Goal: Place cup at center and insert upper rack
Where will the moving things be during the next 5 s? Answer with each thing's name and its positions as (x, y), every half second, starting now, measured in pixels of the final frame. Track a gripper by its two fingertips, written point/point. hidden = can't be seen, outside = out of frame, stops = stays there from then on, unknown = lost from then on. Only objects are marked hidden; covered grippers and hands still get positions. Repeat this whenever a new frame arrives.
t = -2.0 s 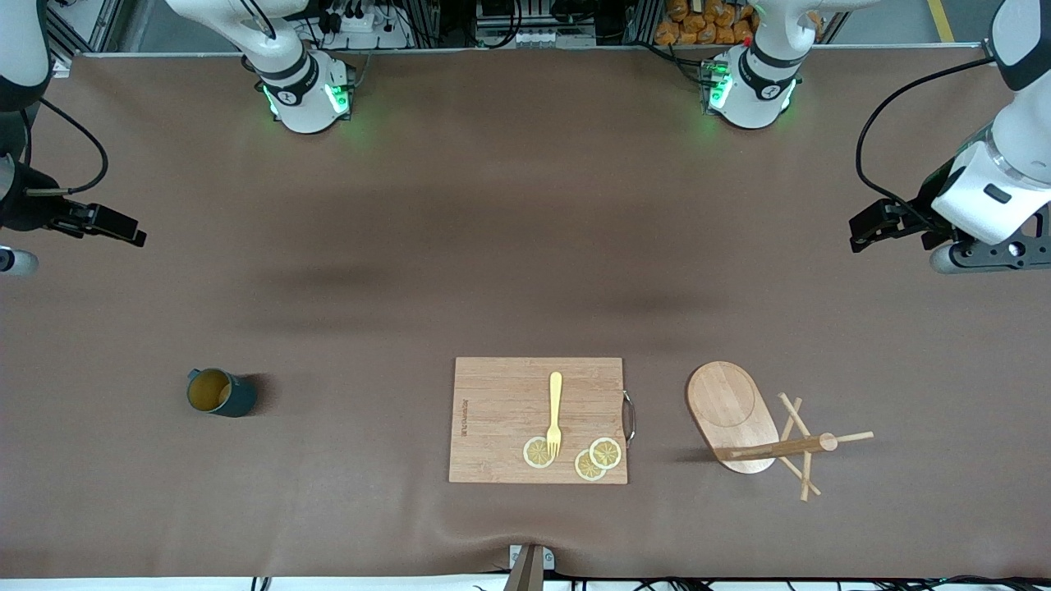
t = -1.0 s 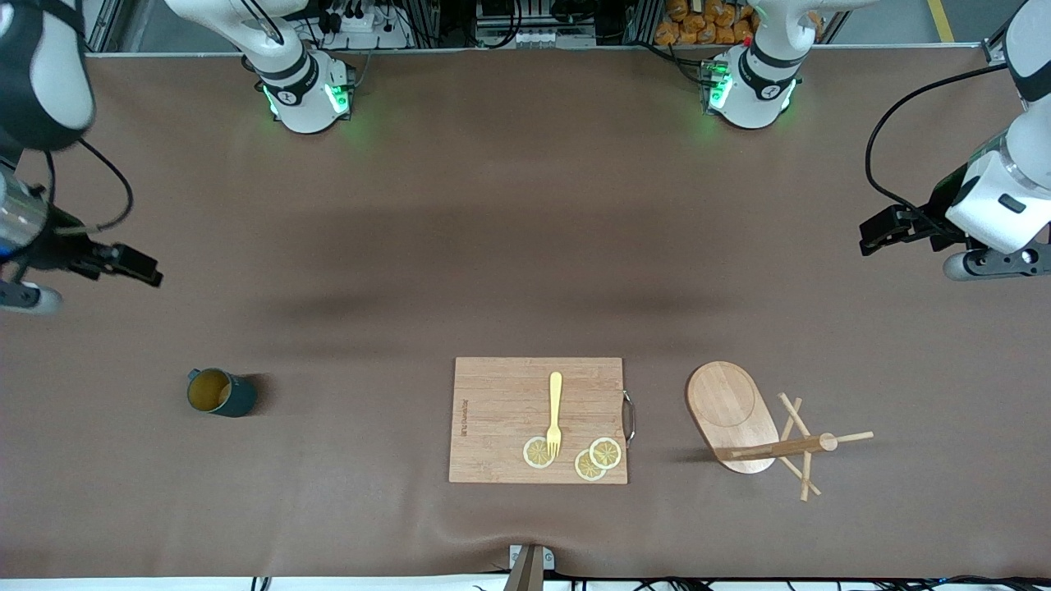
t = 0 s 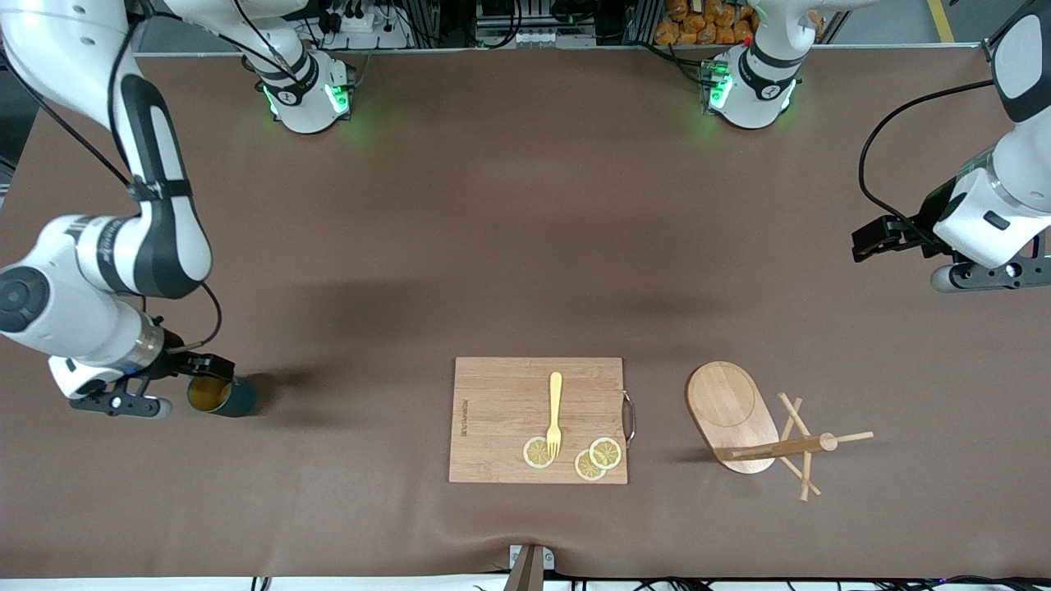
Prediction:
dark teal mug: (220, 392) (220, 392) (220, 392) (220, 392) (220, 392) (231, 395) (286, 390) hidden hidden hidden (557, 217)
robot's right gripper: (177, 370)/(226, 376) (196, 389)/(243, 394) (205, 392)/(252, 397) (212, 394)/(251, 394) (230, 395)/(236, 394) (242, 396)/(244, 396) (297, 387)/(300, 386) (407, 342)/(409, 341) (488, 291)/(490, 290) (551, 241)/(553, 240) (573, 209)/(575, 208)

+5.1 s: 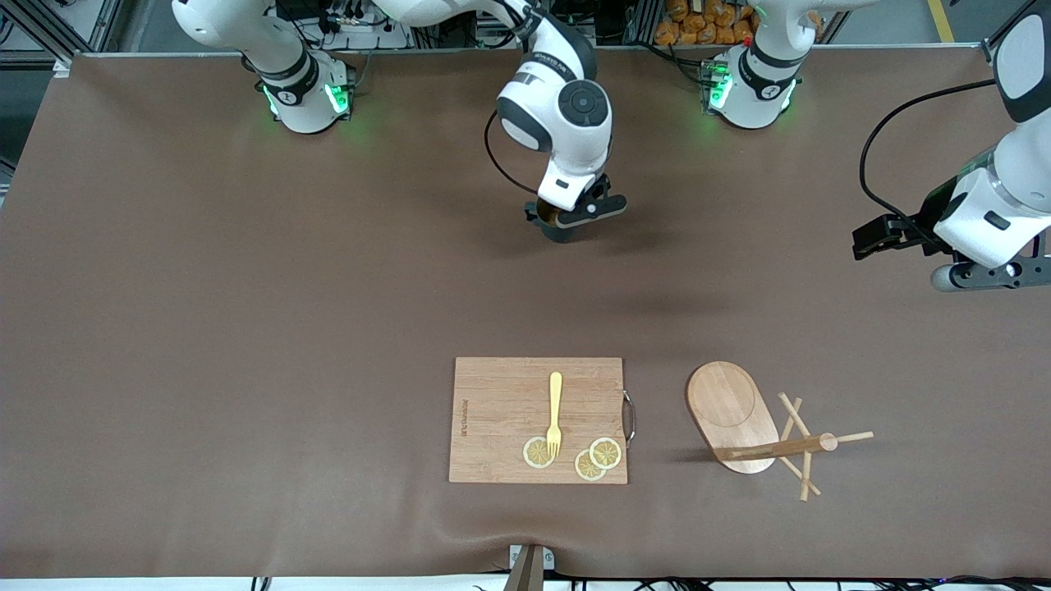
robot's left gripper: (857, 255)/(920, 250) (853, 254)/(916, 250) (849, 254)/(913, 250) (847, 254)/(911, 250) (842, 253)/(906, 250) (835, 253)/(898, 249) (830, 252)/(894, 248) (830, 252)/(894, 248) (830, 250)/(894, 246) (819, 251)/(882, 242) (720, 232)/(774, 207)
robot's right gripper: (574, 206)/(576, 206) (581, 201)/(583, 200) (578, 203)/(580, 203) (573, 207)/(584, 204) (562, 216)/(597, 207) (530, 227)/(578, 221) (411, 231)/(468, 229) (193, 240)/(256, 237) (87, 254)/(153, 254) (57, 272)/(128, 273) (70, 270)/(135, 271)

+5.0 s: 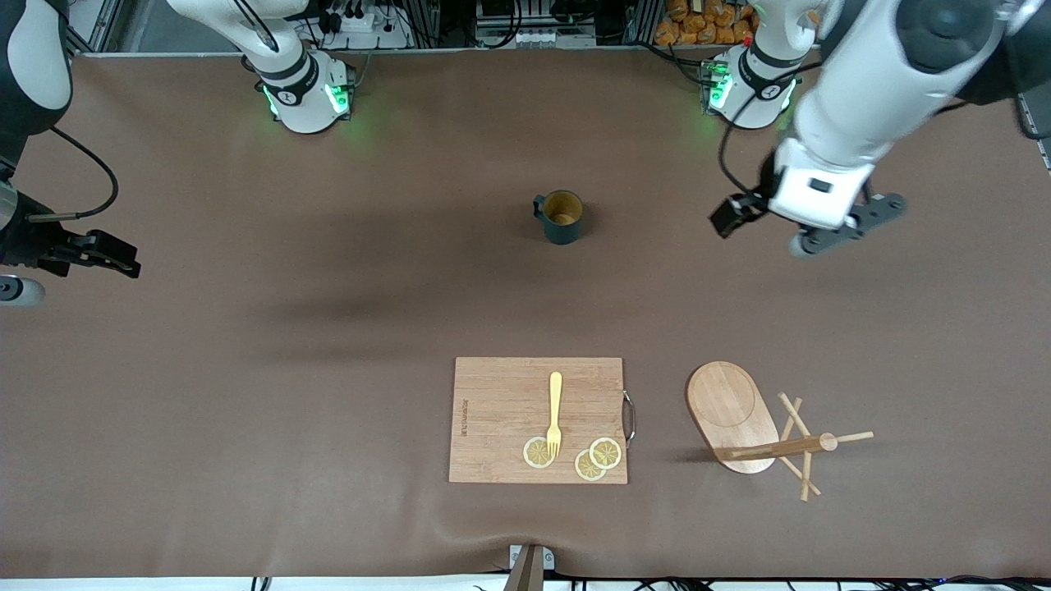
robot's left gripper: (724, 233)/(779, 209) (624, 207)/(668, 171) (545, 181)/(580, 143) (502, 178)/(531, 143) (507, 201)/(530, 165) (525, 218)/(543, 183) (528, 219)/(544, 183) (532, 216)/(545, 188) (539, 208)/(542, 200) (535, 212)/(539, 205) (528, 213)/(533, 204)

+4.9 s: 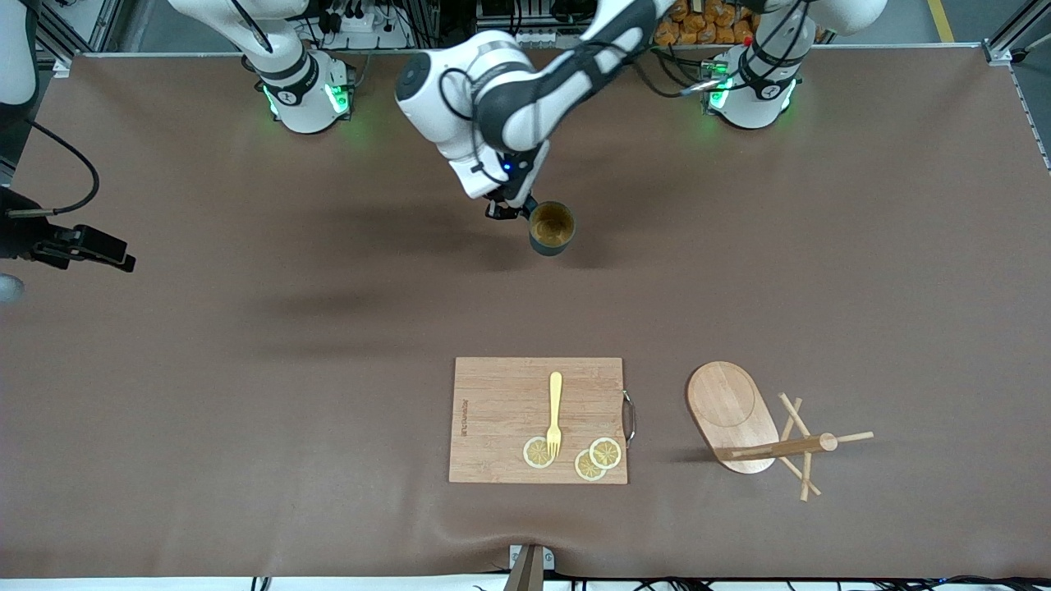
dark teal mug: (550, 228) (577, 257) (619, 294) (654, 299) (701, 314) (729, 334) (746, 352) (762, 369) (772, 379) (773, 383) (778, 392)
robot's left gripper: (527, 213)/(531, 204) (551, 234)/(555, 223) (599, 271)/(605, 261) (651, 268)/(659, 260) (709, 286)/(714, 277) (741, 304)/(745, 295) (758, 327)/(761, 319) (778, 340)/(779, 333) (788, 348)/(788, 341) (789, 353)/(789, 347) (793, 360)/(792, 354)
robot's right gripper: (71, 263)/(130, 265) (72, 264)/(132, 266) (78, 266)/(137, 268) (78, 267)/(138, 268) (78, 267)/(137, 268) (78, 267)/(137, 268) (81, 268)/(140, 270) (82, 269)/(141, 271) (83, 270)/(142, 271) (96, 276)/(155, 276) (95, 279)/(154, 279)

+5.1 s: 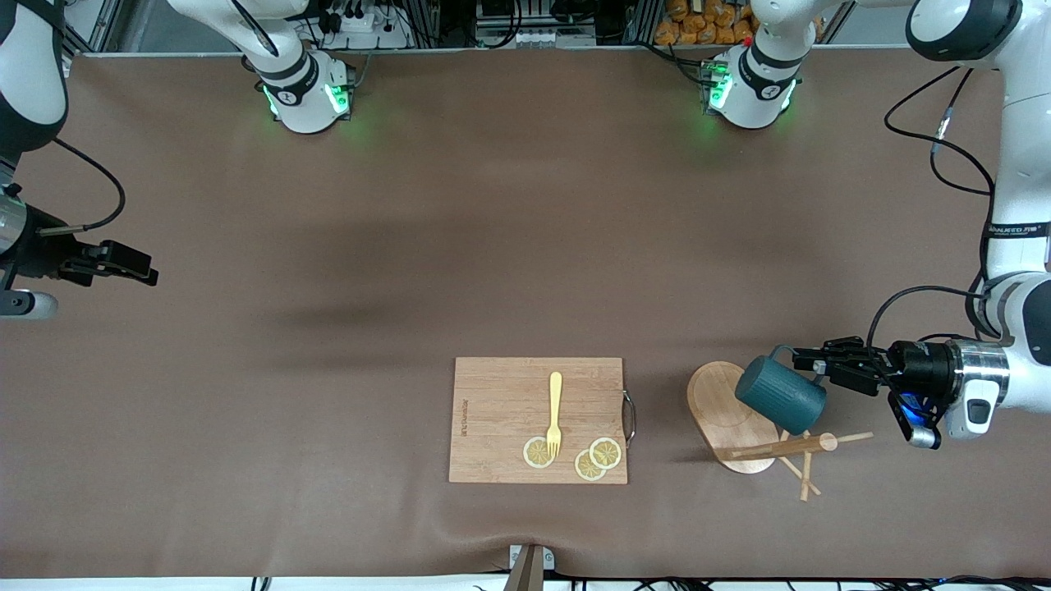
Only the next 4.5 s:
robot's left gripper: (795, 362)/(794, 356) (800, 369)/(798, 363) (807, 374)/(800, 362) (822, 384)/(807, 355) (834, 357)/(835, 338) (819, 311)/(862, 305) (859, 267)/(923, 267) (879, 201)/(950, 203) (855, 195)/(926, 197) (862, 201)/(931, 199)
robot's right gripper: (94, 280)/(153, 279) (88, 281)/(149, 280) (89, 281)/(150, 280) (93, 276)/(152, 275) (99, 282)/(157, 282) (97, 280)/(154, 280) (87, 258)/(143, 261) (65, 238)/(123, 242) (50, 234)/(108, 240) (41, 232)/(101, 238)

